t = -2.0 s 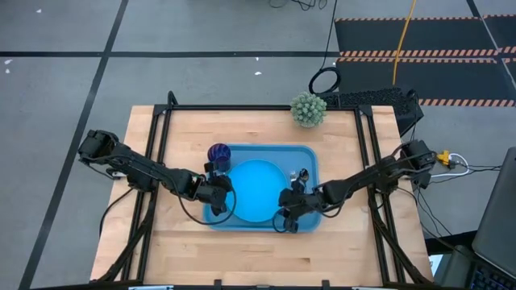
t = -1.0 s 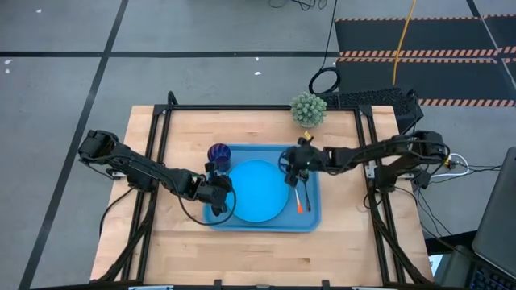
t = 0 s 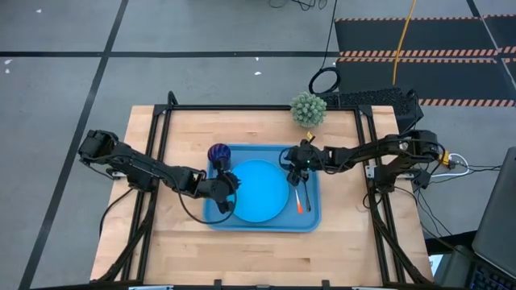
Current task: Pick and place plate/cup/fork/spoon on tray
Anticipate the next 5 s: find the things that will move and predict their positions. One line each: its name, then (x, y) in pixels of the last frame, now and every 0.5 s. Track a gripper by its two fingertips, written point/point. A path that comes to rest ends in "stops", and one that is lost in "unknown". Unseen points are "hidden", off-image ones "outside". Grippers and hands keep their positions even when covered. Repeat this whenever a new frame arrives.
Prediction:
robot's right gripper: (280, 164)/(283, 159) (279, 167)/(281, 161) (279, 169)/(281, 163) (278, 171)/(280, 166) (280, 173)/(282, 167) (291, 170)/(293, 164) (294, 168)/(297, 162) (292, 169)/(295, 163) stops

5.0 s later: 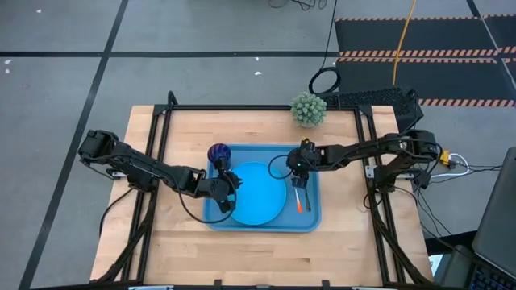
robot's right gripper: (290, 168)/(292, 162) (291, 170)/(292, 164) (291, 170)/(293, 164) (291, 170)/(294, 165) (291, 170)/(294, 165) (287, 168)/(290, 163) (296, 167)/(299, 162) (300, 188)/(303, 182) (299, 195)/(301, 189) (296, 199)/(298, 193) (296, 199)/(297, 193)

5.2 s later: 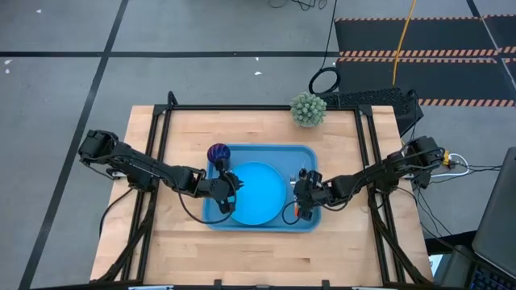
fork with orange handle: (295, 196) (295, 196) (295, 196) (294, 195) (293, 194) (293, 194) (294, 191) (295, 187) (296, 183) stops
robot's left gripper: (243, 182)/(243, 185) (243, 182)/(243, 185) (243, 182)/(243, 185) (243, 183)/(243, 185) (243, 183)/(243, 185) (243, 183)/(243, 185) (243, 183)/(243, 185) (243, 183)/(243, 185) (243, 182)/(243, 185) (243, 169)/(244, 171) (246, 168)/(246, 170)
robot's right gripper: (294, 198)/(296, 192) (293, 197)/(295, 191) (291, 194)/(293, 188) (290, 192)/(293, 186) (291, 190)/(293, 188) (292, 188)/(292, 188) (292, 187)/(292, 187) (292, 182)/(292, 182) stops

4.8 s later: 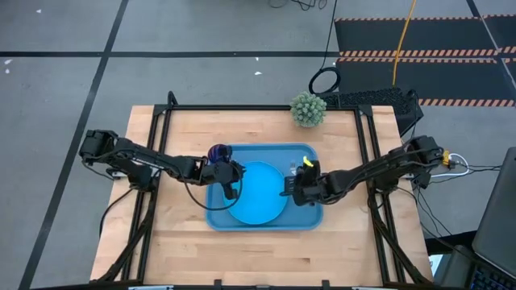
fork with orange handle: (297, 182) hidden hidden hidden hidden (294, 190) stops
dark metal spoon: (307, 187) hidden (306, 187) (306, 187) (306, 187) hidden hidden hidden hidden (303, 178) (292, 181)
robot's left gripper: (245, 168)/(246, 170) (246, 170)/(246, 172) (246, 171)/(246, 173) (246, 171)/(246, 173) (246, 171)/(246, 173) (245, 171)/(245, 173) (245, 171)/(245, 173) (245, 171)/(245, 173) (244, 171)/(244, 174) (243, 172)/(243, 174) (253, 176)/(253, 179)
robot's right gripper: (294, 176)/(294, 176) (295, 182)/(295, 182) (294, 184)/(294, 184) (294, 186)/(295, 186) (293, 185)/(298, 185) (302, 181)/(306, 181) (303, 181)/(307, 181) (302, 177)/(306, 177) (304, 177)/(304, 177) (301, 174)/(301, 174) (280, 173)/(280, 173)

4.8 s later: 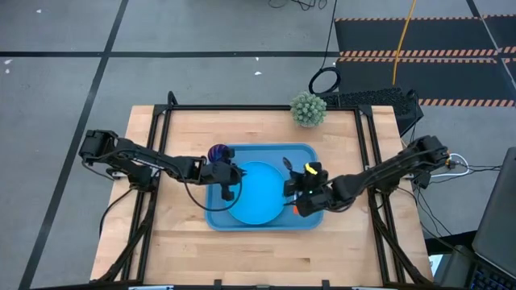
dark metal spoon: (296, 178) (286, 185) (286, 188) (286, 191) (285, 194) (282, 194) (280, 194) (278, 191) (273, 178) (268, 165) (277, 161)
robot's left gripper: (245, 172)/(245, 174) (259, 175)/(258, 177) (263, 173)/(262, 174) (263, 180)/(262, 182) (263, 176)/(263, 178) (263, 182)/(263, 183) (263, 179)/(262, 180) (261, 180)/(261, 180) (257, 170)/(257, 170) (256, 158)/(256, 158) (259, 154)/(259, 154)
robot's right gripper: (292, 172)/(292, 172) (279, 180)/(279, 180) (280, 188)/(280, 188) (277, 190)/(277, 190) (278, 192)/(278, 192) (276, 190)/(276, 190) (270, 190)/(270, 190) (269, 191)/(270, 190) (270, 187)/(273, 182) (273, 181)/(276, 176) (279, 168)/(281, 165)

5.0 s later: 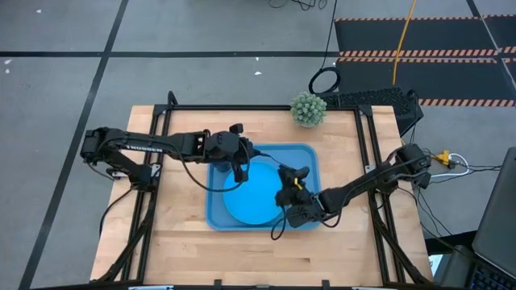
dark metal spoon: (277, 161) (276, 160) (274, 155) (275, 159) (273, 162) (272, 160) (271, 157) (273, 155) (282, 162) (292, 168) (301, 174)
robot's left gripper: (259, 154)/(259, 154) (259, 152)/(259, 152) (255, 147)/(255, 147) (256, 152)/(257, 152) (255, 153)/(255, 153) (255, 151)/(255, 151) (255, 146)/(255, 148) (255, 143)/(255, 145) (237, 127)/(237, 129) (238, 136)/(238, 138) (239, 137)/(239, 139)
robot's right gripper: (279, 168)/(281, 165) (278, 168)/(280, 165) (278, 165)/(279, 164) (278, 162)/(279, 160) (278, 161)/(279, 158) (279, 159)/(279, 158) (278, 157)/(279, 157) (280, 154)/(280, 154) (285, 152)/(285, 152) (292, 157)/(292, 157) (299, 179)/(299, 179)

